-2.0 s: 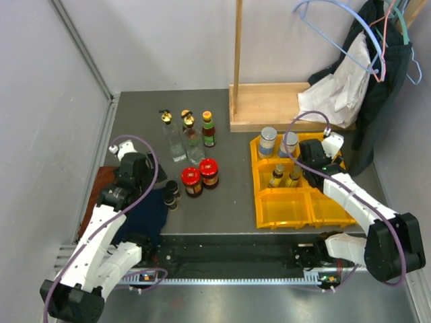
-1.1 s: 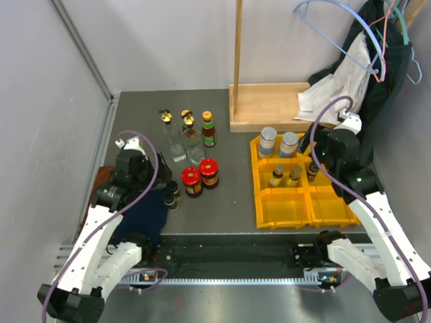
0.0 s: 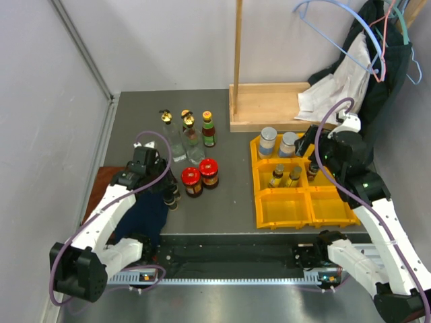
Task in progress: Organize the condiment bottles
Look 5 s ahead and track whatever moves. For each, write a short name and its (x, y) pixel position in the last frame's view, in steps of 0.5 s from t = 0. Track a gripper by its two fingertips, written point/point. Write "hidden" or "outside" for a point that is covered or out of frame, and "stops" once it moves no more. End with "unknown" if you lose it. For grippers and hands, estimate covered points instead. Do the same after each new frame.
small black-capped spice jar: (173, 189) (170, 184) (160, 153) (186, 150) (245, 158) hidden hidden hidden hidden hidden hidden
robot's left gripper: (167, 185)/(176, 182) (163, 178)/(173, 175) (151, 149)/(162, 146) (172, 140)/(182, 140) (247, 151)/(256, 156) (297, 141)/(306, 149) (319, 154)/(326, 163) (321, 165)/(327, 174) (319, 170)/(325, 179) stops
robot's right gripper: (297, 141)/(321, 147) (299, 141)/(322, 147) (302, 143)/(326, 149) (314, 136)/(340, 144) (340, 129)/(366, 142) (385, 123)/(412, 138) (389, 130)/(418, 140) (379, 134)/(408, 144) (375, 139)/(404, 149) (371, 142)/(399, 152) (371, 144)/(400, 154)

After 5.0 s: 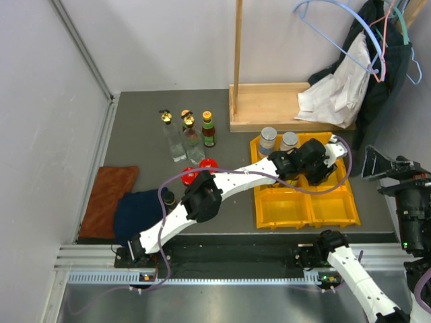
robot's left gripper: (320, 171)/(326, 180) (320, 171)/(326, 179) (319, 170)/(329, 183) (324, 168)/(335, 185) (317, 161)/(332, 181) (270, 152)/(293, 170) (225, 157)/(251, 169) (213, 158)/(239, 167) (210, 159)/(235, 167) stops
robot's right gripper: (371, 144)/(400, 154) (369, 145)/(398, 155) (369, 145)/(398, 155) (374, 146)/(403, 159) (386, 144)/(414, 161) (343, 147)/(372, 161) (314, 170)/(333, 176) (308, 179)/(324, 184) (305, 177)/(321, 182) (307, 177)/(321, 182) (309, 178)/(318, 182)

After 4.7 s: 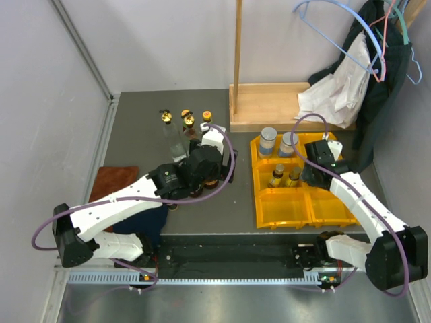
small black-capped spice jar: hidden hidden (328, 175) (327, 171) (327, 167) (325, 165) (323, 164) (323, 164) hidden (323, 164) (323, 164)
robot's left gripper: (208, 158)/(233, 165) (207, 158)/(232, 165) (207, 158)/(232, 165) (207, 158)/(232, 165) (206, 157)/(231, 164) (206, 157)/(231, 164) (205, 157)/(230, 163) (193, 159)/(219, 163) (166, 164)/(191, 160) (137, 173)/(158, 159) (124, 181)/(141, 163)
robot's right gripper: (307, 179)/(320, 183) (310, 178)/(319, 182) (326, 173)/(334, 179) (320, 169)/(326, 176) (323, 164)/(328, 172) (322, 157)/(330, 169) (325, 151)/(336, 166) (316, 139)/(336, 151) (248, 170)/(267, 161) (186, 200)/(201, 182) (163, 211)/(175, 192)

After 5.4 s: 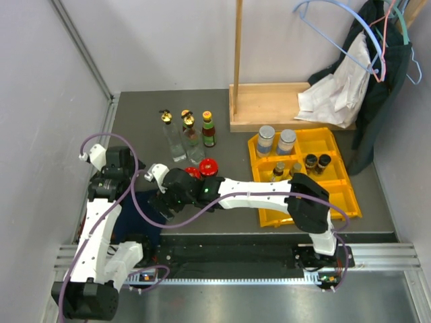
small black-capped spice jar: hidden (170, 201) (171, 200) (174, 195) (185, 172) (247, 157) (315, 165) (327, 171) (324, 172) (321, 172) (319, 174)
robot's left gripper: (118, 185)/(135, 166) (117, 187)/(134, 168) (119, 187)/(136, 167) (121, 185)/(139, 166) (125, 183)/(143, 166) (133, 177)/(153, 163) (138, 175)/(157, 161) stops
robot's right gripper: (160, 213)/(172, 195) (161, 207)/(173, 191) (166, 198)/(171, 192) (165, 196)/(170, 189) (179, 169)/(187, 162) (245, 146)/(255, 143) (318, 145)/(328, 149) (331, 161)/(339, 166) (326, 159)/(334, 165) (322, 160)/(330, 165) (320, 167)/(328, 172)

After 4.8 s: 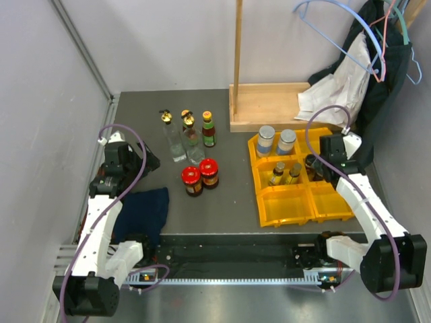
red-lidded sauce jar: (192, 182) (192, 182) (192, 182) (192, 182) (192, 182) (192, 182) (192, 182) (192, 182) (189, 186) (195, 190) (239, 202)
robot's left gripper: (138, 173)/(158, 160) (138, 173)/(158, 160) (139, 173)/(159, 160) (138, 170)/(158, 158) (156, 167)/(176, 163) (175, 176)/(198, 178) (177, 177)/(200, 180) (181, 176)/(202, 178) (181, 176)/(199, 178) (184, 178)/(201, 184) (229, 188)/(242, 202)
robot's right gripper: (321, 165)/(329, 170) (320, 168)/(327, 173) (318, 168)/(330, 176) (317, 157)/(339, 171) (313, 154)/(336, 167) (310, 154)/(333, 166) stops

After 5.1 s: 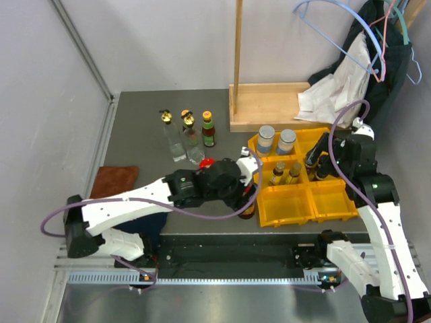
red-lidded sauce jar: (246, 204) (273, 193) (288, 199) (296, 200) stops
robot's left gripper: (238, 188)/(252, 203) (265, 180)/(279, 195) (283, 188)/(296, 202) (292, 187)/(304, 201) (299, 186)/(314, 207) (277, 170)/(296, 191) (220, 158)/(246, 169) (179, 154)/(206, 153) (155, 166)/(178, 158) (151, 173)/(173, 163) (152, 174)/(173, 163)
robot's right gripper: (309, 154)/(333, 164) (319, 151)/(344, 163) (334, 148)/(360, 161) (337, 149)/(363, 163) (337, 150)/(364, 164) (333, 150)/(361, 161) (295, 152)/(318, 152) (245, 170)/(266, 159) (214, 174)/(233, 161) (201, 176)/(220, 162) (200, 180)/(218, 166)

